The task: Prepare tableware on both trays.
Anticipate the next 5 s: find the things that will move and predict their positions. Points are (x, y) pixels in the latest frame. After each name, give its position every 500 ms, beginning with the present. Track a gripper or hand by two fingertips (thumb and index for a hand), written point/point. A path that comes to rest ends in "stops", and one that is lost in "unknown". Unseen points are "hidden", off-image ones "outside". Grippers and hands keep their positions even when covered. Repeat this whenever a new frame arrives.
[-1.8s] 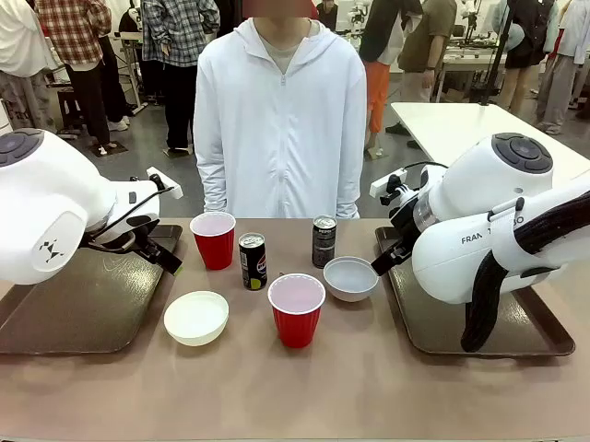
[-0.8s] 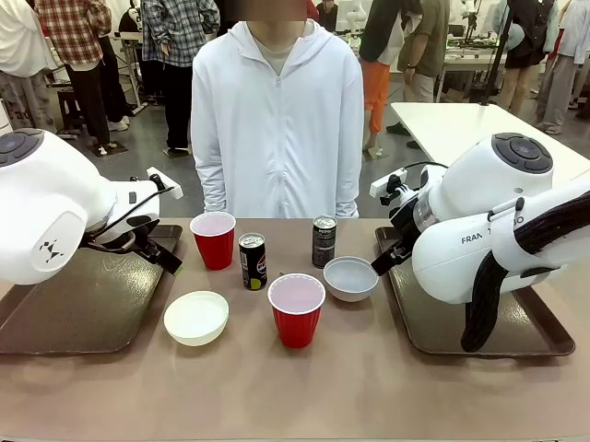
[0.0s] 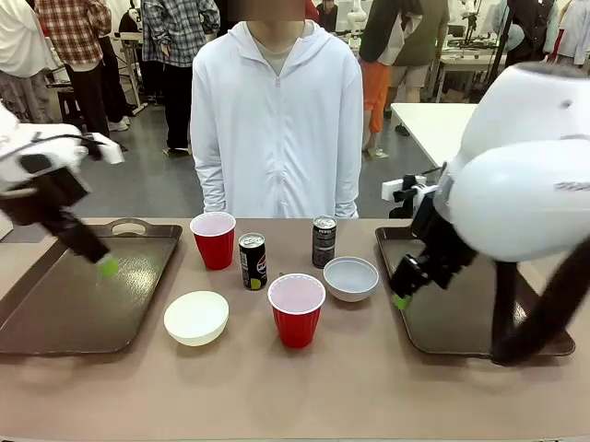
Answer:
black Pepsi can: (324, 241) (324, 241) (324, 241) (324, 241) (324, 241) (324, 241) (324, 241) (324, 241) (321, 235) (305, 203) (281, 145)
hand on the right: outside outside outside outside outside outside outside (313, 208)/(323, 216) (308, 224)/(329, 232) (299, 196)/(308, 207) (273, 143)/(277, 153)
robot's left gripper: (117, 271)/(91, 251) (75, 298)/(51, 279) (66, 282)/(48, 288) outside outside outside outside outside outside outside (71, 220)/(26, 213)
robot's right gripper: (435, 284)/(396, 302) (468, 309)/(423, 326) (486, 301)/(448, 291) outside outside outside stops

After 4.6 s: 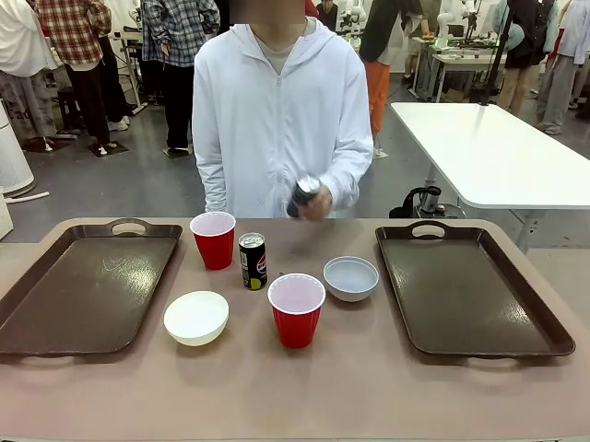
black Pepsi can: (302, 197) (276, 132) (361, 167) (455, 219) (464, 232) stops
white bowl: (196, 318) (196, 318) (196, 318) (196, 318) (196, 318) (196, 318) (196, 318) (197, 317) (201, 314) (181, 295) (136, 279)
hand on the right: (297, 191)/(304, 203) (268, 131)/(270, 140) (350, 168)/(366, 171) (442, 221)/(471, 218) (435, 227)/(458, 223) (402, 215)/(415, 216) outside outside outside outside outside
robot's left gripper: outside (96, 227)/(52, 219) (160, 296)/(116, 285) (160, 293)/(117, 282) (197, 319)/(158, 303) (203, 313)/(165, 295) (191, 320)/(171, 314) (192, 320)/(185, 318) (187, 314)/(184, 314) (168, 301)/(165, 301) (115, 273)/(112, 273)

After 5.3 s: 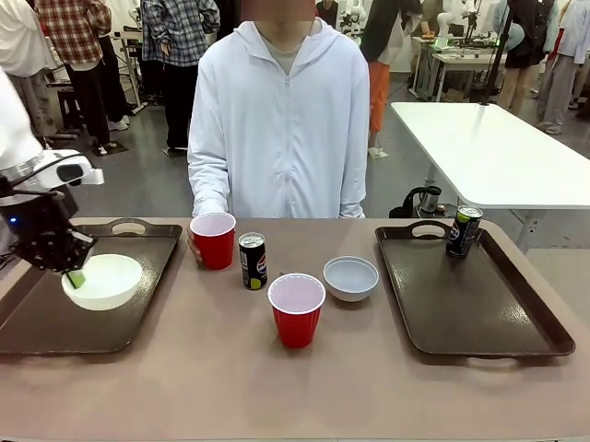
red plastic cup: (214, 240) (168, 226) (107, 242) (95, 245) stops
white bowl: (101, 282) (77, 279) (57, 290) (71, 293) (94, 295) (102, 298) stops
hand on the left: (232, 230)/(192, 243) (194, 217)/(146, 226) (134, 236)/(92, 239) outside outside outside outside outside outside outside outside
robot's left gripper: (80, 284)/(78, 284) (53, 285)/(50, 285) (34, 294)/(31, 294) (22, 301)/(19, 301) (67, 292)/(64, 292) (91, 300)/(69, 300) (95, 298)/(55, 298) (81, 284)/(37, 282) (61, 276)/(14, 272) (66, 278)/(20, 274) (53, 237)/(27, 255)

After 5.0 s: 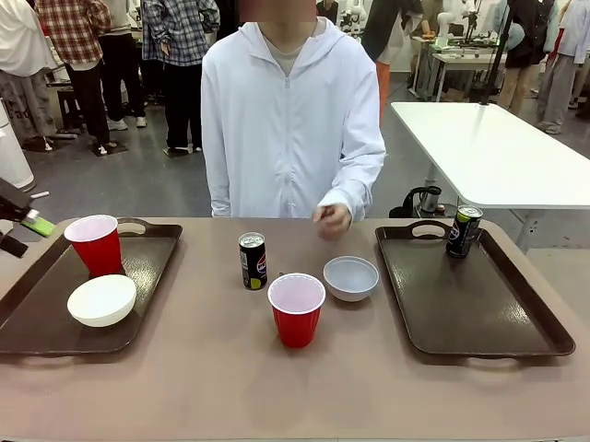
red plastic cup: (296, 309) (296, 309) (292, 310) (285, 189) (277, 68) (286, 97) (423, 229) (441, 251) stops
hand on the right: (313, 219)/(323, 222) (282, 302)/(325, 324) (275, 305)/(313, 322) (267, 192)/(289, 204) (260, 80)/(265, 87) (269, 103)/(284, 109) (407, 227)/(442, 221) (410, 245)/(454, 241) (391, 213)/(411, 204) outside outside
robot's left gripper: (53, 237)/(27, 255) outside outside stops
robot's right gripper: outside (558, 206)/(514, 181) (471, 192)/(421, 183) (480, 194)/(430, 188) (437, 219)/(393, 219) (410, 223)/(369, 232) (440, 235)/(391, 246) (512, 267)/(457, 279) (459, 240)/(409, 244) (400, 240)/(361, 244) (401, 235)/(361, 238)

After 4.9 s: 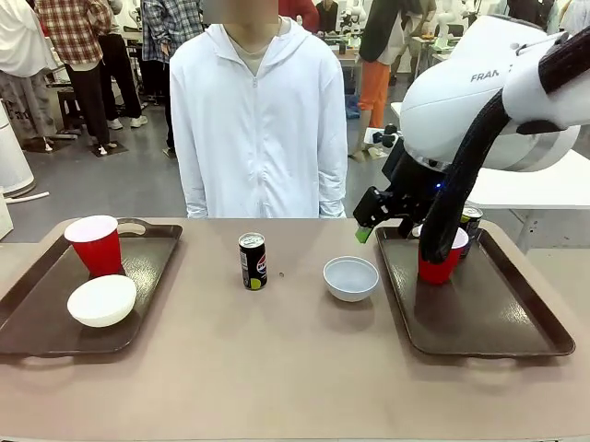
black Pepsi can: (254, 262) (254, 262) (254, 262) (254, 262) (254, 262) (254, 262) (256, 218) (261, 120) (224, 152) (155, 222) (141, 236)
grey-blue bowl: (351, 279) (351, 279) (351, 279) (351, 279) (347, 284) (351, 278) (389, 271) (452, 281) (469, 280) (465, 285) (465, 292)
hand on the left: outside outside outside outside (242, 205)/(231, 216) (262, 239)/(246, 251) (272, 211)/(259, 226) (275, 118)/(273, 128) (242, 142)/(227, 153) (169, 219)/(143, 220) (152, 216)/(129, 211)
robot's right gripper: (400, 236)/(360, 240) (394, 253)/(356, 257) (381, 267)/(354, 273) (370, 270)/(362, 272) (367, 276)/(365, 277) (367, 273)/(366, 273) (417, 261)/(416, 261) (489, 278)/(489, 278) (498, 277)/(497, 277) (491, 283)/(490, 283) (492, 286)/(491, 286)

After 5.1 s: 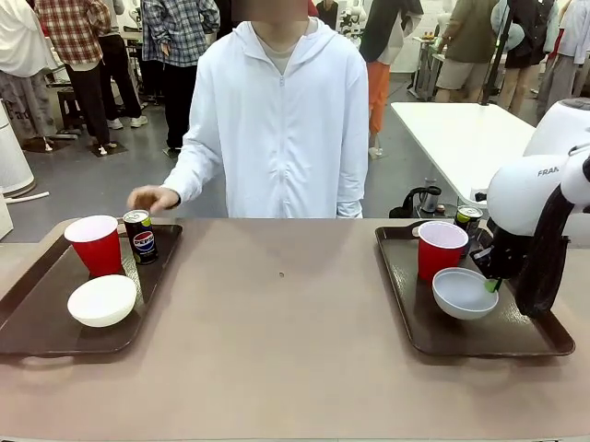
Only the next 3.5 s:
robot's right gripper: (491, 289)/(490, 289) (507, 291)/(474, 294) (534, 273)/(493, 274) (577, 256)/(518, 252) (575, 260)/(516, 257) (574, 261)/(516, 257) outside/(578, 205) outside

